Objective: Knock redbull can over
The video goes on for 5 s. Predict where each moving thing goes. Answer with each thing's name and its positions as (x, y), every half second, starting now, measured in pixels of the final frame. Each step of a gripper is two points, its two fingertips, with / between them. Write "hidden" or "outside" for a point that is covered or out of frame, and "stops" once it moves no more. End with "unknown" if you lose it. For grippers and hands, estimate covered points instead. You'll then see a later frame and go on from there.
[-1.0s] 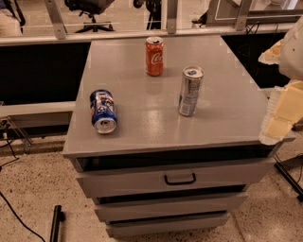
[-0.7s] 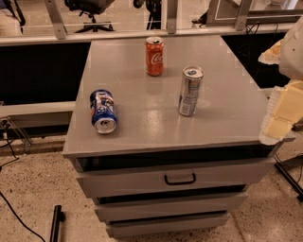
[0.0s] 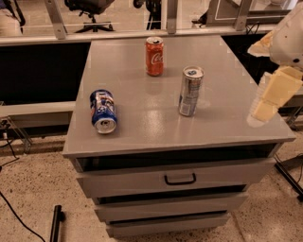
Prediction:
robot gripper: (253, 123)/(249, 51) (238, 114)/(237, 47) (224, 109)/(227, 45) (216, 107)/(222, 50) (208, 107)/(214, 56) (207, 108)/(213, 57) (203, 110)/(208, 61) (200, 113)/(204, 64) (196, 117)/(200, 67) (191, 116)/(197, 71) (182, 108)/(191, 81)

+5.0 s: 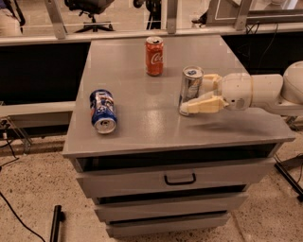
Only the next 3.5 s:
silver and blue Red Bull can: (190, 91) (191, 92) (192, 90) (192, 87) (190, 89) (188, 91) (182, 94) (182, 92)
robot gripper: (182, 108)/(191, 81) (182, 102)/(188, 87) (183, 100)/(189, 84) (186, 97)/(191, 80) (191, 97)/(193, 80) (196, 97)/(195, 79) (197, 102)/(196, 83) (208, 112)/(204, 66)

